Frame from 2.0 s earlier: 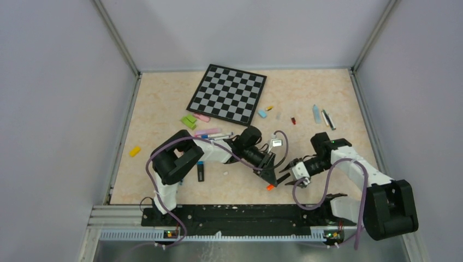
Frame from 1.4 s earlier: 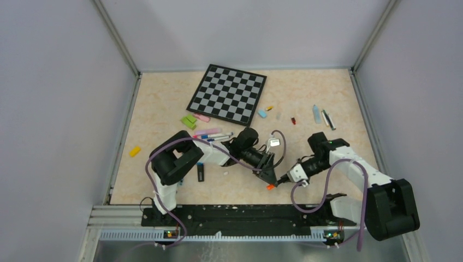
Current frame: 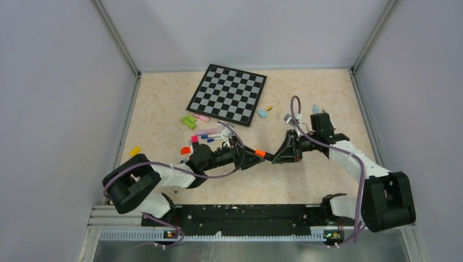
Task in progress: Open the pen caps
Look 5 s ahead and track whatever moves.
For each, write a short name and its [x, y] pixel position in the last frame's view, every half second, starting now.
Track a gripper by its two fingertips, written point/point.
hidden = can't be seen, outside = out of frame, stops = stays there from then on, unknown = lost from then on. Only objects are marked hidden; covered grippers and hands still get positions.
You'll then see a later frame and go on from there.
black highlighter with orange tip: [269, 157] [270, 158] [269, 157] [268, 157] [287, 143] [319, 120] [329, 116] stops
orange highlighter cap: [260, 153] [260, 153] [259, 153] [245, 133] [245, 121] [269, 128] [294, 122] hidden hidden hidden hidden
robot's left gripper: [263, 155]/[265, 158] [264, 154]/[264, 156] [264, 154]/[264, 155] [240, 120]/[240, 121] [244, 122]/[245, 123] [273, 131]/[274, 131] [299, 124]/[300, 124] [309, 116]/[310, 116] [305, 116]/[306, 116] [298, 117]/[302, 118] [296, 115]/[303, 117]
robot's right gripper: [271, 160]/[271, 160] [271, 161]/[271, 160] [271, 162]/[271, 162] [270, 161]/[270, 161] [289, 142]/[290, 141] [320, 126]/[321, 125] [329, 122]/[330, 121] stops

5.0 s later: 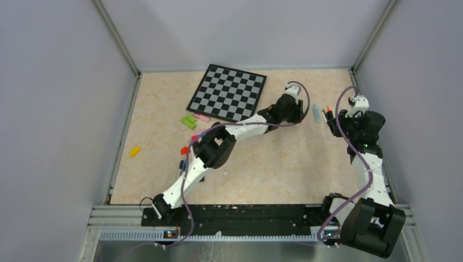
black highlighter with orange tip: [331, 116] [337, 118] [345, 116] [340, 118] [339, 121] stops
robot's left gripper: [296, 114]/[303, 116] [278, 108]/[289, 114] [229, 127]/[246, 136] [219, 145]/[234, 155] [219, 150]/[233, 159] [219, 154]/[233, 161] [215, 154]/[231, 158] [207, 157]/[226, 161] [197, 165]/[214, 166] [194, 172]/[207, 171] [196, 173]/[204, 172]
robot's right gripper: [330, 121]/[331, 121] [336, 124]/[337, 124] [343, 119]/[344, 119] [339, 121]/[340, 121] [336, 123]/[340, 123] [337, 121]/[343, 121] [339, 118]/[346, 117] [316, 132]/[322, 129] stops

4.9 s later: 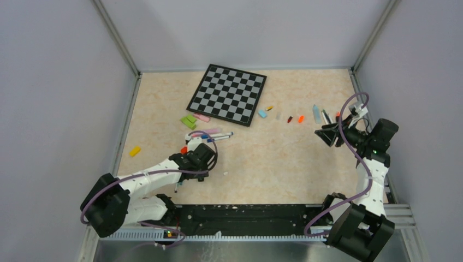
black highlighter with blue tip: [200, 172] [204, 169] [228, 155] [261, 139] [277, 133] [283, 133] [281, 136] [279, 141] [277, 148] [275, 150] [275, 151]
blue highlighter cap: hidden hidden [239, 138] [263, 128] [276, 121] [281, 122] [277, 126] [273, 131] [271, 139] [269, 141] [268, 141]
robot's left gripper: [195, 173]/[204, 172] [201, 171]/[204, 171] [223, 156]/[226, 156] [260, 140]/[263, 140] [277, 133]/[280, 132] [283, 134]/[286, 133] [278, 134]/[288, 133] [252, 130]/[265, 140] [257, 137]/[265, 151] [269, 140]/[271, 149] [273, 142]/[274, 148]
robot's right gripper: [316, 130]/[322, 126] [316, 130]/[322, 126] [312, 132]/[318, 126] [286, 146]/[288, 138] [280, 146]/[283, 139] [281, 140]/[283, 137] [282, 139]/[282, 139] [279, 146]/[280, 145] [278, 152]/[278, 152] [276, 155]/[276, 155] [275, 156]/[275, 155]

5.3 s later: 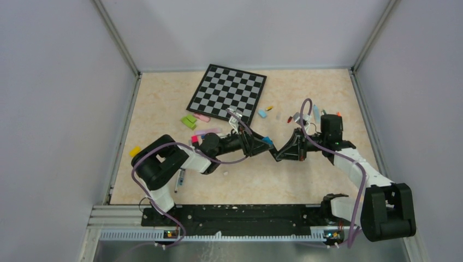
black highlighter with blue tip: [274, 151] [274, 152] [276, 152] [279, 153] [277, 152] [276, 157] [283, 149] [292, 142] [292, 142] [290, 144] [289, 144]
blue highlighter cap: [267, 141] [267, 141] [269, 141] [272, 142] [259, 123] [226, 81] hidden hidden hidden [261, 142] [261, 142]
robot's left gripper: [273, 142]/[273, 145] [273, 141]/[273, 143] [276, 145]/[277, 146] [279, 142]/[280, 144] [274, 134]/[274, 135] [230, 73]/[231, 74] [248, 115]/[249, 116] [261, 140]/[262, 140] [259, 141]/[264, 141] [255, 135]/[262, 136] [225, 135]/[242, 140]
robot's right gripper: [275, 156]/[275, 156] [275, 156]/[275, 156] [275, 158]/[274, 153] [274, 156]/[274, 155] [272, 150]/[271, 149] [272, 161]/[272, 160] [288, 140]/[289, 139] [292, 143]/[293, 143] [291, 144]/[294, 144] [290, 142]/[296, 143] [291, 138]/[295, 135]

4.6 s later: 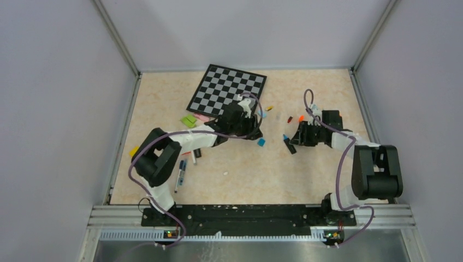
black highlighter with pink tip: [197, 148] hidden hidden [197, 148] [197, 148] [198, 148] [198, 147] [197, 149] [209, 147] [244, 147] [271, 137]
pink highlighter cap: hidden hidden hidden hidden hidden hidden hidden hidden [213, 135] [245, 136] [271, 126]
robot's left gripper: [254, 133]/[262, 135] [222, 136]/[239, 141] [199, 148]/[218, 149] [195, 149]/[208, 148] [193, 149]/[203, 148] [195, 147]/[202, 146] [194, 145]/[201, 144] [195, 144]/[199, 143] [201, 143]/[206, 142] [238, 147]/[240, 147] [271, 132]/[274, 132]
robot's right gripper: [290, 142]/[296, 142] [291, 138]/[296, 134] [291, 139]/[295, 135] [291, 139]/[295, 135] [291, 139]/[295, 135] [291, 139]/[295, 135] [291, 139]/[295, 135] [291, 139]/[295, 135] [290, 143]/[293, 138] [285, 149]/[286, 143] [277, 151]/[278, 145]

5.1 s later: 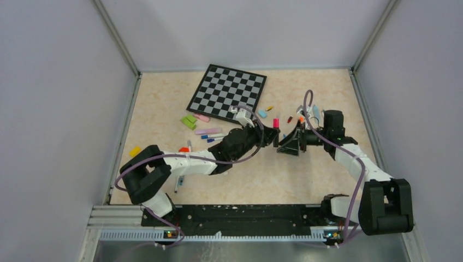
black highlighter with pink tip: [276, 135] [282, 136] [282, 138] [281, 142] [281, 148] [281, 150] [281, 150] [281, 149] [278, 142] stops
pink highlighter cap: [276, 123] [281, 125] [279, 127] [277, 132] [276, 138] [276, 140] [277, 140] [278, 138] [275, 132] [272, 130] [262, 120]
robot's left gripper: [275, 130]/[279, 130] [280, 132]/[284, 132] [280, 132]/[284, 132] [255, 132]/[271, 139] [257, 136]/[265, 147] [274, 139]/[278, 147] [279, 139]/[280, 142] [281, 139]/[281, 139] [276, 129]/[276, 130] [274, 127]/[274, 127] [270, 125]/[270, 125]
robot's right gripper: [276, 149]/[278, 144] [276, 144]/[279, 139] [278, 141]/[278, 141] [278, 147]/[278, 146] [278, 154]/[278, 154] [278, 155]/[278, 155] [277, 156]/[277, 155] [277, 155]/[277, 154] [276, 149]/[275, 148] [275, 147]/[275, 146] [274, 145]/[274, 144]

